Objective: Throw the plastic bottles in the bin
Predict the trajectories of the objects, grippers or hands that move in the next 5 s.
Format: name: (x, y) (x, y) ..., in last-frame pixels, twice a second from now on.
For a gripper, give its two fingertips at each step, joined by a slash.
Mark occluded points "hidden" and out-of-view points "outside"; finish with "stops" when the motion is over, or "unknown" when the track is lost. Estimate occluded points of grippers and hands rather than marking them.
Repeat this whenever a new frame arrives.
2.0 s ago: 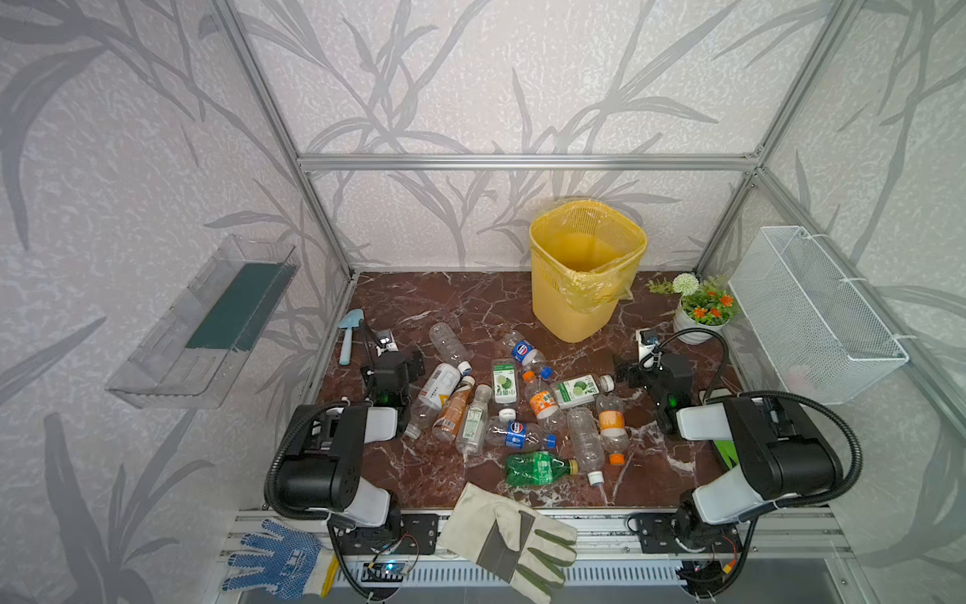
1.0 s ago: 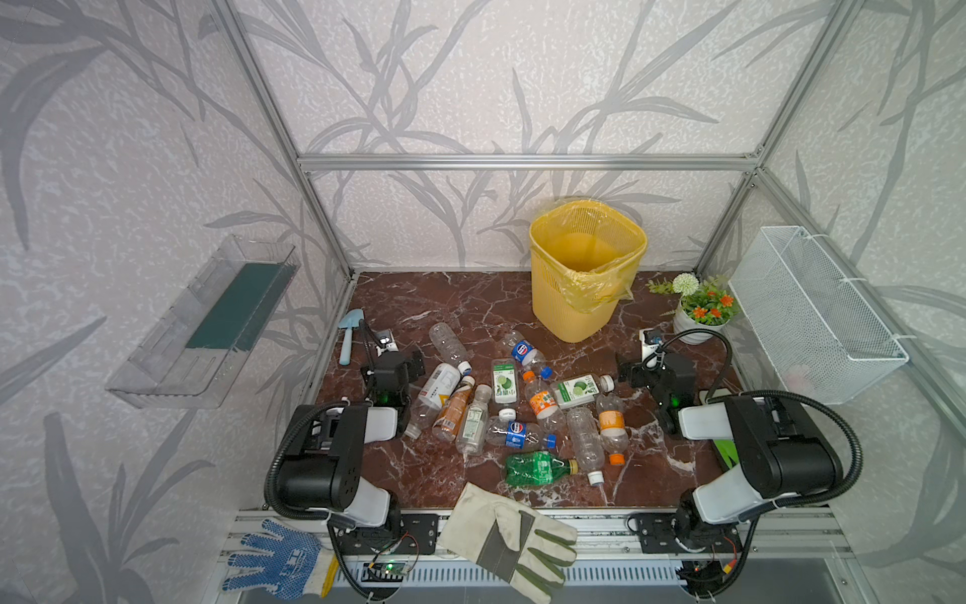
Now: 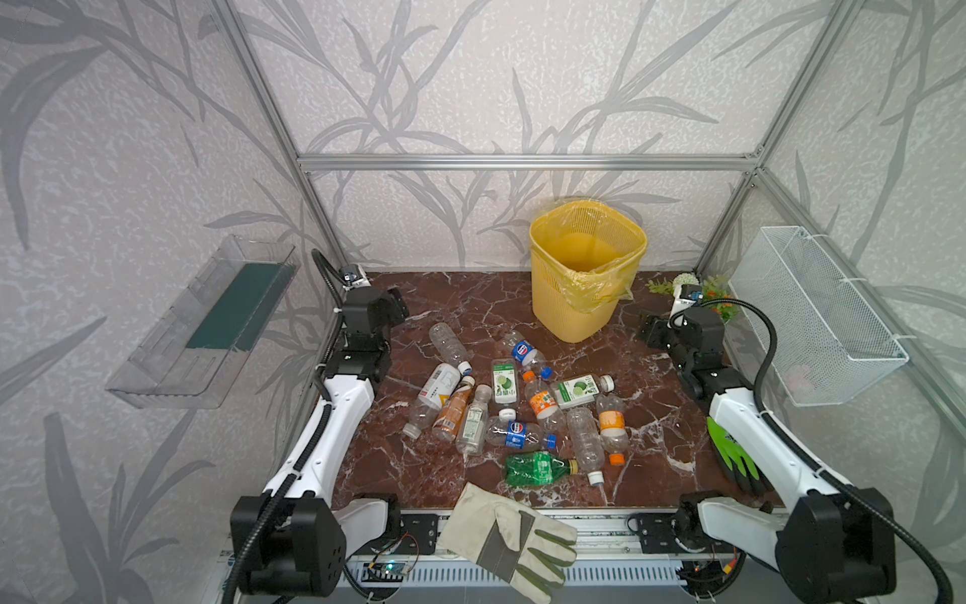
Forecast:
clear bottle with orange cap: (611, 427) (611, 427) (611, 427) (614, 427) (645, 418) (598, 323) (571, 266) hidden hidden hidden hidden
robot's left gripper: (360, 303)/(392, 290) (392, 338)/(423, 331) (398, 340)/(429, 334) (398, 341)/(429, 335) (399, 342)/(430, 336) (399, 344)/(432, 336) (399, 369)/(434, 356) (418, 393)/(453, 381) (420, 396)/(452, 389) (420, 400)/(450, 394) (415, 397)/(440, 391)
robot's right gripper: (639, 312)/(671, 318) (607, 390)/(639, 394) (598, 422)/(630, 425) (602, 426)/(624, 429) (631, 413)/(651, 421) (628, 203)/(660, 219) (641, 296)/(670, 316) (640, 325)/(669, 341) stops

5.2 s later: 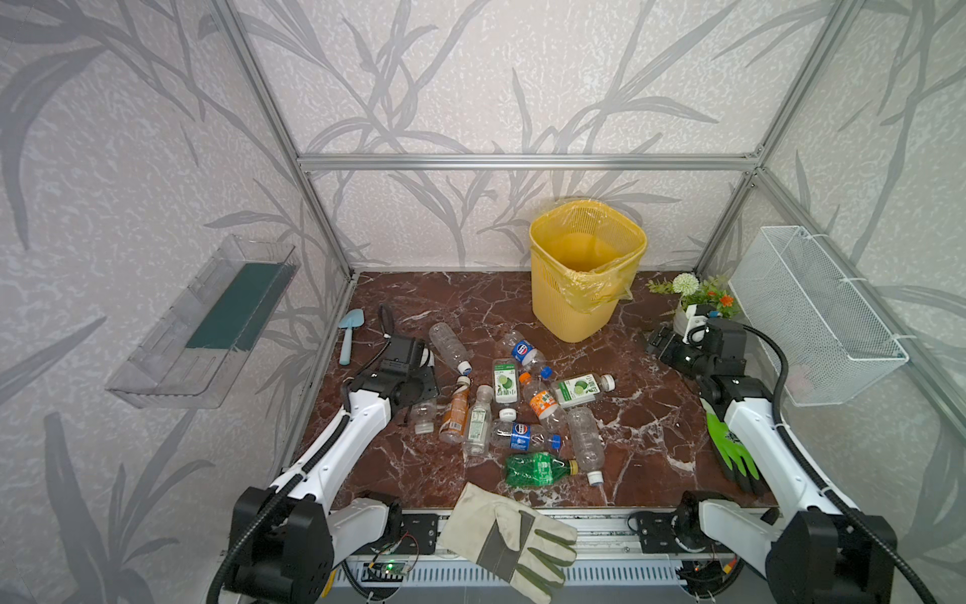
white-label bottle: (424, 393) (483, 215) (578, 260) hidden hidden hidden hidden hidden hidden hidden hidden
clear bottle with white cap: (586, 442) (586, 442) (586, 442) (586, 442) (586, 442) (587, 442) (588, 442) (599, 438) (646, 420) (662, 294) hidden
robot's left gripper: (409, 392)/(434, 384) (485, 194)/(515, 184) (462, 215)/(498, 203) (397, 329)/(435, 317) (404, 351)/(440, 340) (408, 352)/(442, 342) stops
robot's right gripper: (640, 331)/(666, 346) (624, 346)/(644, 364) (620, 350)/(643, 367) (589, 384)/(620, 387) (577, 423)/(610, 418) (573, 437)/(605, 430) (571, 440)/(597, 434) (579, 436)/(600, 432) (644, 399)/(660, 411) (654, 324)/(663, 339) (641, 256)/(654, 281)

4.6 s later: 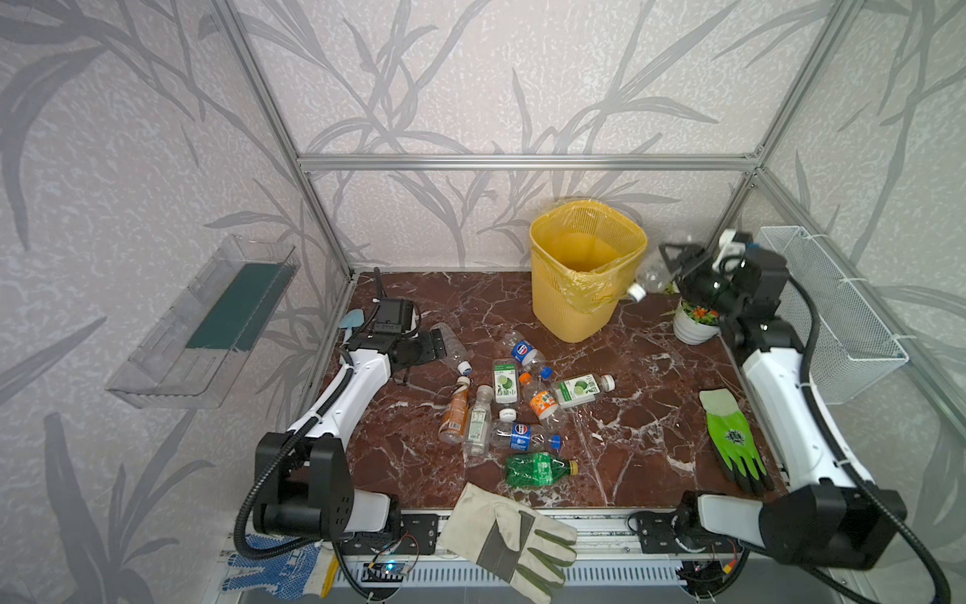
clear bottle with white cap: (450, 347) (450, 347) (449, 348) (448, 348) (446, 349) (451, 301) (541, 242) hidden hidden hidden hidden
robot's left gripper: (410, 356)/(443, 346) (412, 360)/(445, 345) (422, 361)/(453, 344) (435, 353)/(462, 336) (440, 353)/(457, 343) (433, 349)/(448, 338) (517, 163)/(546, 152) (465, 259)/(493, 244) (403, 313)/(438, 300) (404, 338)/(439, 329) (407, 337)/(441, 328)
robot's right gripper: (660, 248)/(669, 269) (645, 280)/(660, 305) (643, 330)/(662, 355) (643, 330)/(662, 353) (645, 330)/(663, 352) (645, 331)/(664, 352) (642, 336)/(660, 357) (640, 337)/(658, 358) (606, 352)/(635, 360) (556, 395)/(582, 379) (533, 410)/(556, 392)

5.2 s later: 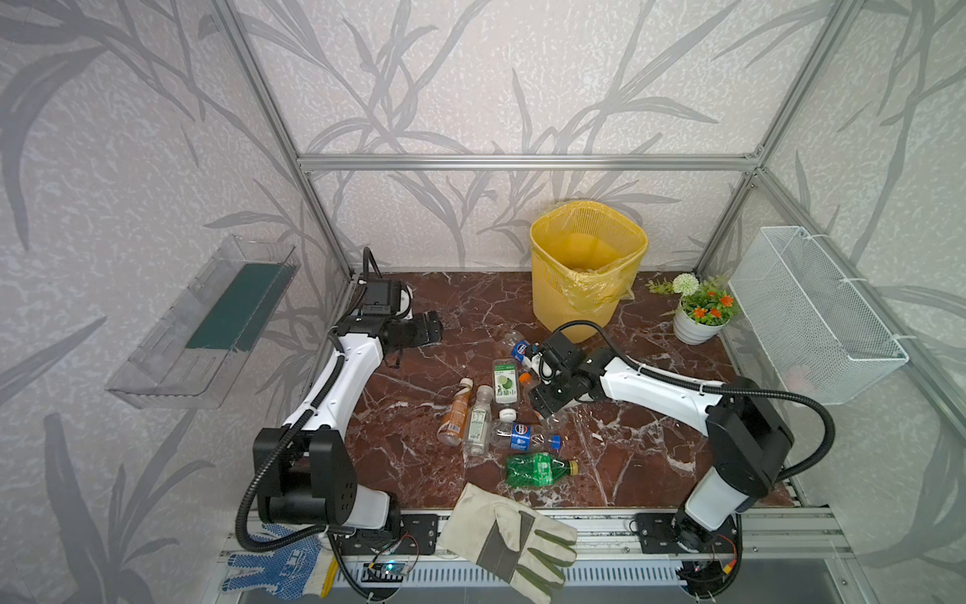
orange-label bottle: (542, 402) (541, 402) (552, 391) (581, 360) (614, 294) (647, 225) hidden hidden hidden hidden hidden
robot's left gripper: (407, 337)/(442, 328) (406, 336)/(440, 327) (407, 337)/(441, 327) (409, 337)/(442, 327) (412, 340)/(444, 330) (411, 341)/(444, 331) (412, 358)/(446, 345) (429, 396)/(464, 386) (433, 419)/(464, 410) (439, 420)/(460, 413) (439, 414)/(458, 408)
robot's right gripper: (532, 407)/(553, 391) (530, 414)/(549, 398) (532, 406)/(548, 394) (564, 369)/(582, 364) (644, 392)/(659, 404) (656, 248)/(672, 268) (646, 285)/(664, 311) (646, 322)/(666, 345) (643, 331)/(665, 351) stops

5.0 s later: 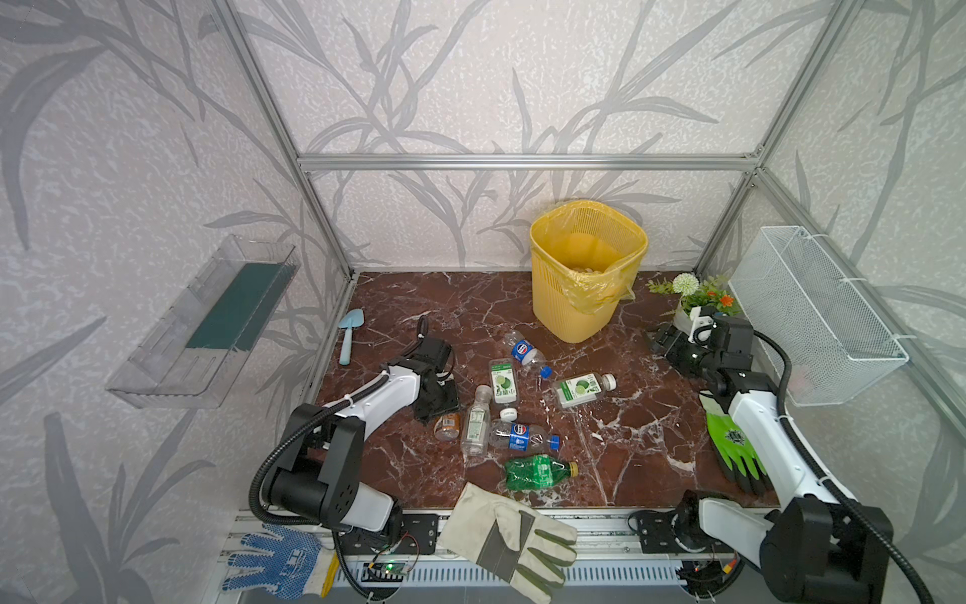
brown-label bottle: (447, 406) (445, 355) (500, 231) (576, 260) (586, 263) stops
bottle with green and white label: (583, 390) (583, 390) (583, 390) (583, 390) (583, 390) (583, 390) (583, 390) (583, 389) (583, 386) (592, 388) (620, 396)
robot's left gripper: (438, 413)/(457, 407) (439, 362)/(457, 356) (497, 225)/(518, 216) (476, 247)/(508, 235) (410, 305)/(445, 295) (407, 327)/(439, 317) stops
robot's right gripper: (643, 332)/(665, 350) (636, 346)/(658, 364) (621, 357)/(643, 374) (612, 361)/(634, 377) (601, 366)/(630, 375) (585, 379)/(618, 398) (569, 367)/(597, 396) (567, 371)/(593, 400) (564, 376)/(588, 402) (570, 382)/(591, 402) (607, 381)/(627, 400)

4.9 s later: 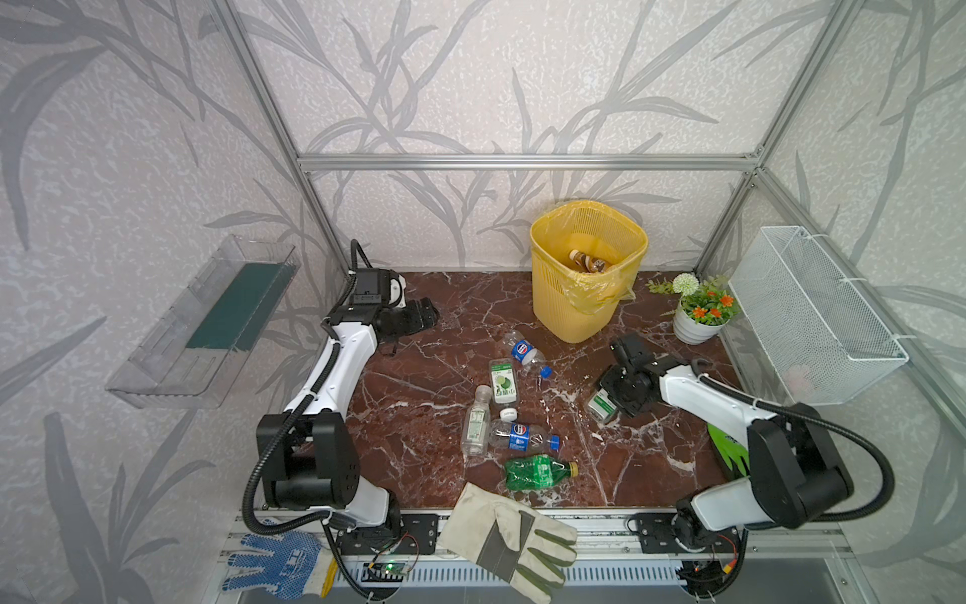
bottle with green and white label: (614, 396) (644, 396) (669, 317) (598, 269) (580, 268) stops
clear bottle with pale label: (477, 424) (477, 424) (477, 424) (477, 424) (477, 424) (477, 424) (477, 424) (475, 424) (473, 420) (454, 394) (506, 235)
robot's left gripper: (408, 326)/(438, 314) (413, 327)/(442, 316) (418, 329)/(447, 319) (420, 332)/(452, 322) (435, 364)/(469, 357) (449, 403)/(486, 401) (461, 414)/(493, 413) (463, 419)/(490, 419) (464, 420)/(484, 420) (445, 399)/(464, 394) (496, 250)/(511, 242)
robot's right gripper: (598, 387)/(618, 405) (643, 391)/(661, 411) (654, 322)/(672, 339) (638, 273)/(662, 297) (651, 307)/(673, 333) (635, 346)/(661, 368) (594, 372)/(628, 378) (583, 368)/(618, 368) stops

